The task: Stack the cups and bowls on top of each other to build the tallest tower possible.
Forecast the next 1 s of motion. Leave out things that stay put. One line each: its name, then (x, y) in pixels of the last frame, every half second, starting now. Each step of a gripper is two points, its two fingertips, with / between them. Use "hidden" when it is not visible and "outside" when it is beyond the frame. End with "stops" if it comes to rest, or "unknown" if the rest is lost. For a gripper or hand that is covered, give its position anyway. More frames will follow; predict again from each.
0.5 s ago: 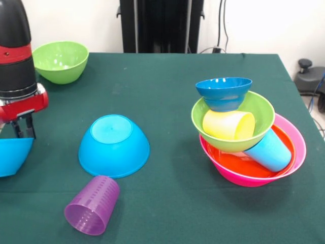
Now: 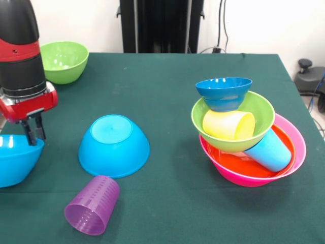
light blue bowl: (7, 161) (18, 167) (42, 168)
gripper: (40, 142)/(39, 142) (56, 145)/(56, 145) (78, 142)/(78, 142)

